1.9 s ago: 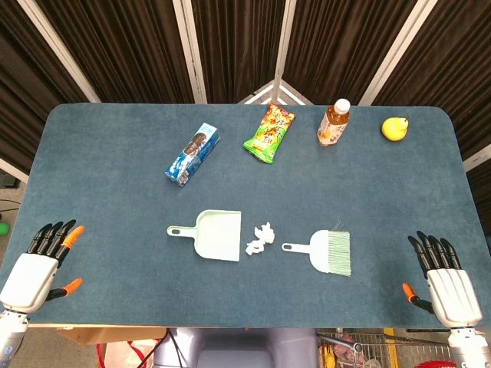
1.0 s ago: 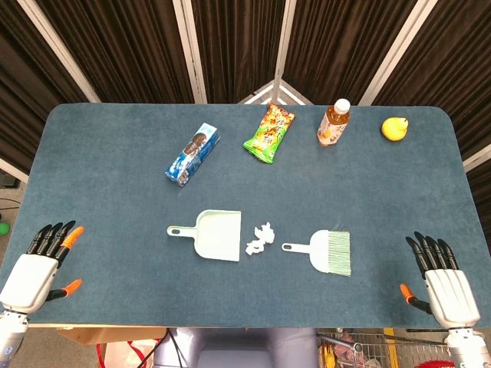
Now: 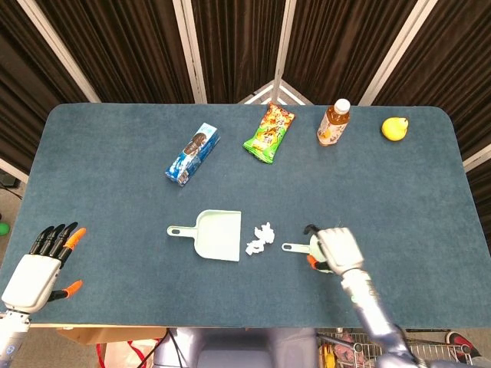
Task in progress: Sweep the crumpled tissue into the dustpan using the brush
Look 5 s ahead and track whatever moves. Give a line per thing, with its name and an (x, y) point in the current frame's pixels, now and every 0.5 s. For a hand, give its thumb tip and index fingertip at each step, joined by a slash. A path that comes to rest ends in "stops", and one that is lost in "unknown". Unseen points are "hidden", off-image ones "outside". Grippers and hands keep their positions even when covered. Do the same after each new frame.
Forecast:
pale green hand brush: (325, 251) (325, 251) (325, 251) (326, 251) (327, 252) (318, 251) (305, 243) (300, 235) (304, 232) (310, 229) (309, 228)
left robot hand: (81, 282)/(84, 229) (81, 282)/(84, 229) (82, 283)/(86, 229) (81, 282)/(85, 229) (81, 282)/(84, 228) (81, 282)/(84, 229) (84, 282)/(87, 228) (104, 266)/(114, 213) (146, 244)/(163, 202) (177, 247)/(189, 216) (176, 242)/(186, 215)
right robot hand: (308, 257)/(305, 232) (299, 256)/(297, 237) (296, 256)/(295, 240) (298, 253)/(298, 241) (301, 254)/(302, 242) (295, 251)/(295, 240) (292, 240)/(292, 227) (298, 228)/(298, 215) (303, 225)/(304, 212) (309, 224)/(309, 211) (311, 223)/(310, 211)

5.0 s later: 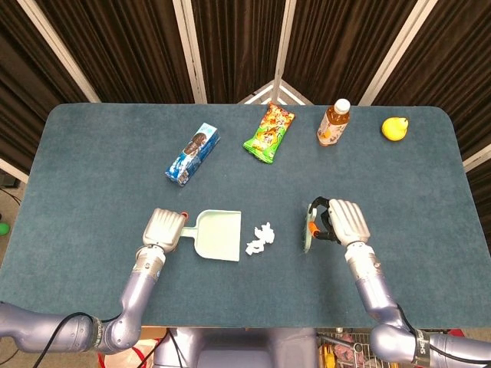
pale green dustpan: (214, 235) (214, 235) (214, 235) (215, 239) (220, 243) (228, 246) (232, 246) (228, 248) stops
pale green hand brush: (309, 228) (307, 228) (308, 228) (300, 231) (291, 236) (276, 248) (255, 252) (278, 235) (278, 245) (264, 255) (242, 261)
crumpled white tissue: (265, 234) (265, 234) (265, 234) (265, 234) (265, 234) (263, 234) (248, 234) (238, 232) stops
crumpled white tissue: (255, 247) (255, 247) (255, 247) (255, 247) (255, 247) (257, 249) (248, 255) (244, 257) (244, 258) (246, 260) (231, 264)
left robot hand: (176, 242)/(186, 215) (173, 240)/(183, 214) (180, 241)/(190, 219) (183, 243)/(192, 221) (188, 246)/(197, 225) (196, 250)/(204, 228) (200, 251)/(209, 228) stops
right robot hand: (311, 223)/(310, 211) (309, 222)/(308, 209) (310, 224)/(309, 212) (302, 227)/(301, 215) (293, 233)/(292, 221) (275, 243)/(275, 228) (260, 243)/(259, 229) (279, 227)/(278, 215) (278, 237)/(278, 224) (261, 246)/(262, 230) (246, 245)/(249, 230)

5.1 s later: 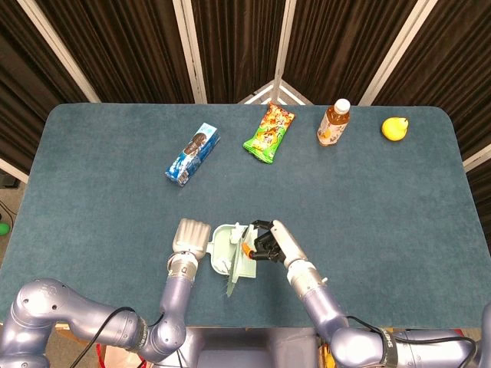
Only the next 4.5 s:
pale green hand brush: (237, 261) (258, 251) (259, 250) (247, 255) (246, 252) (266, 240) (295, 228) (339, 215) (324, 212) (311, 219)
crumpled white tissue: (239, 234) (236, 233) (238, 234) (237, 236) (230, 236) stops
left robot hand: (199, 254)/(208, 231) (197, 252)/(205, 229) (199, 253)/(207, 230) (202, 255)/(211, 232) (201, 254)/(210, 227) (197, 251)/(205, 214) (177, 246)/(183, 207) (140, 250)/(145, 208) (122, 263)/(125, 212) (110, 271)/(112, 215)
right robot hand: (244, 245)/(246, 230) (262, 238)/(262, 225) (259, 238)/(260, 226) (247, 240)/(248, 228) (248, 234)/(249, 222) (268, 226)/(268, 214) (298, 218)/(297, 205) (338, 208)/(341, 196) (328, 231)/(327, 196) (329, 242)/(331, 195)

